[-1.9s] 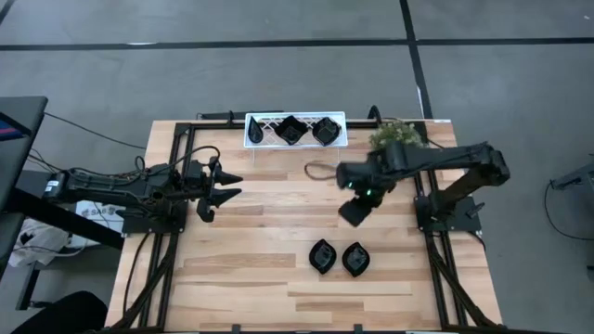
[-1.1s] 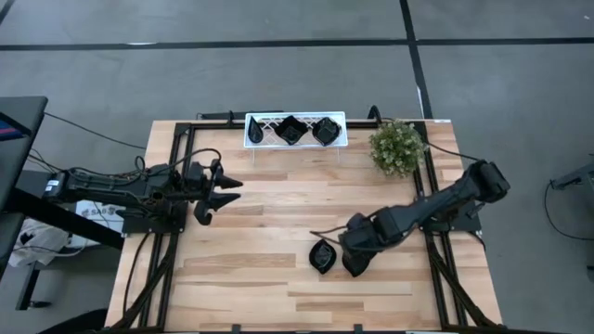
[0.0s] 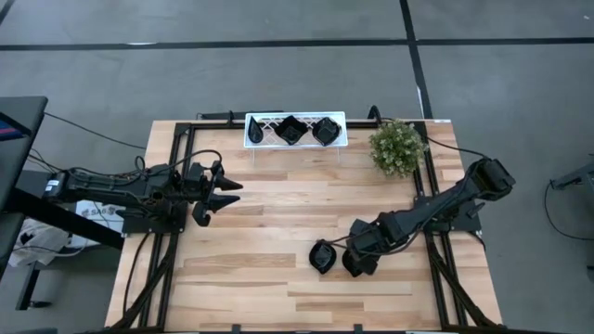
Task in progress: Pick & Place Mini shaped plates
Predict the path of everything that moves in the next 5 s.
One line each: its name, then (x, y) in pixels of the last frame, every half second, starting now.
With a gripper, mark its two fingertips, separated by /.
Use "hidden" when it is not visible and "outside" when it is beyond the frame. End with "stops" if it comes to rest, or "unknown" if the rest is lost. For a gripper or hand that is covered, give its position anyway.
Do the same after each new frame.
black leaf-shaped mini plate: (355, 259) (355, 259) (354, 262) (357, 261) (358, 262) (358, 263) (359, 262) (353, 248) (342, 214) (329, 175) (323, 143)
robot's left gripper: (243, 187)/(240, 197) (243, 187)/(240, 197) (243, 187)/(240, 197) (243, 187)/(240, 197) (243, 187)/(240, 197) (243, 187)/(240, 197) (243, 187)/(240, 197) (243, 187)/(240, 197) (242, 187)/(239, 197) (229, 183)/(224, 194) (232, 187)/(227, 198)
robot's right gripper: (367, 254)/(369, 248) (362, 260)/(365, 254) (359, 261)/(362, 255) (362, 259)/(365, 254) (362, 258)/(363, 257) (362, 258)/(362, 257) (365, 255)/(365, 255) (361, 241)/(361, 241) (348, 209)/(348, 209) (338, 169)/(338, 169) (333, 134)/(333, 134)

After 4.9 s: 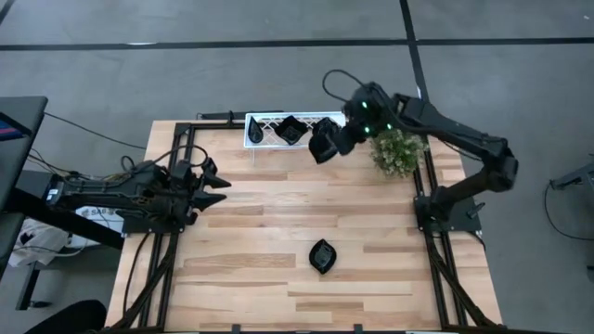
black leaf-shaped mini plate: (323, 146) (324, 130) stops
robot's right gripper: (333, 140)/(333, 140) (332, 123)/(332, 123) (334, 119)/(334, 119) (334, 119)/(334, 119) (331, 122)/(331, 122) (331, 121)/(331, 121) (332, 122)/(332, 122) (333, 122)/(334, 121) (333, 122)/(336, 120) (338, 124)/(340, 122) (327, 115)/(329, 112)

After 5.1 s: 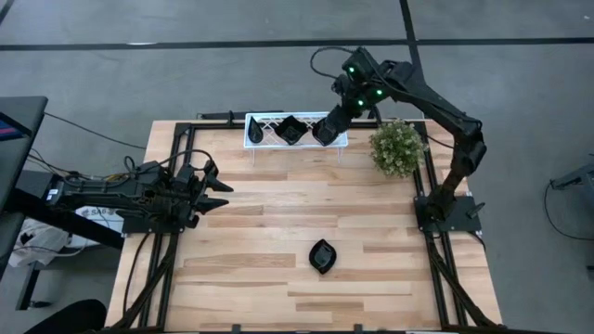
robot's right gripper: (328, 121)/(330, 119) (338, 186)/(338, 183) (340, 214)/(340, 210) (352, 235)/(352, 231) (353, 253)/(354, 249) (338, 250)/(340, 244) (330, 256)/(333, 248) (327, 257)/(329, 251) (326, 252)/(327, 252) (326, 250)/(326, 250) (324, 240)/(324, 240)

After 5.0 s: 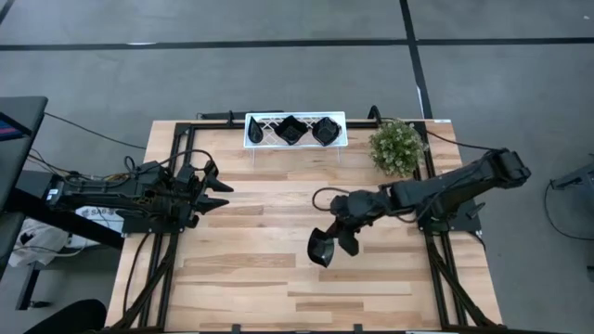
black leaf-shaped mini plate: (320, 248) (322, 246) (314, 204) (318, 155) (323, 132) stops
robot's right gripper: (324, 239)/(324, 239) (323, 238)/(323, 238) (317, 198)/(317, 198) (325, 145)/(325, 145) (332, 123)/(332, 123) (329, 116)/(329, 116) (331, 118)/(331, 118) stops

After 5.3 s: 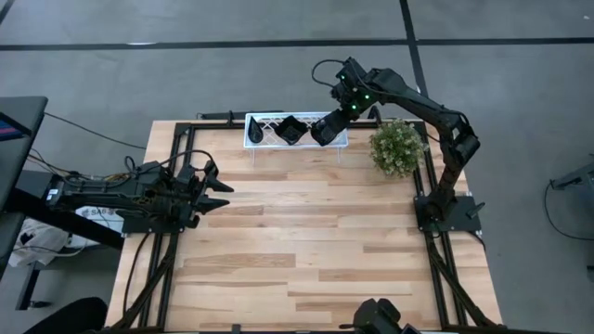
robot's left gripper: (234, 191)/(229, 202) (234, 191)/(229, 202) (234, 191)/(229, 202) (234, 191)/(229, 202) (234, 191)/(229, 202) (233, 190)/(229, 202) (232, 190)/(228, 201) (227, 184)/(224, 195) (220, 186)/(216, 196) (217, 187)/(214, 197) (224, 191)/(220, 201)
robot's right gripper: (332, 124)/(334, 123) (331, 125)/(333, 123) (331, 124)/(337, 119) (333, 123)/(337, 118) (341, 118)/(342, 118) (344, 127)/(345, 127) (350, 148)/(350, 148) (366, 155)/(366, 155) (375, 158)/(375, 158) (377, 161)/(377, 161) (373, 168)/(373, 168)

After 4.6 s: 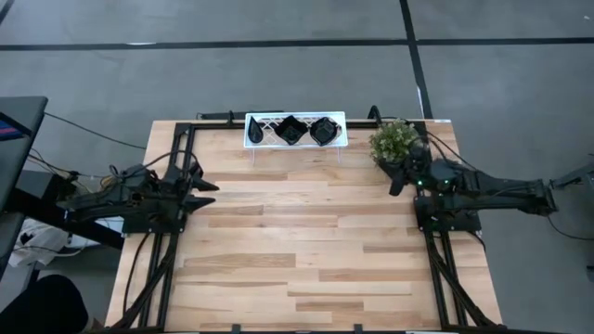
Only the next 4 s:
robot's left gripper: (218, 188)/(215, 199) (222, 191)/(219, 201) (225, 193)/(222, 203) (225, 195)/(222, 206) (225, 195)/(222, 205) (225, 195)/(222, 205) (225, 195)/(221, 205) (228, 197)/(224, 207) (231, 200)/(227, 209)

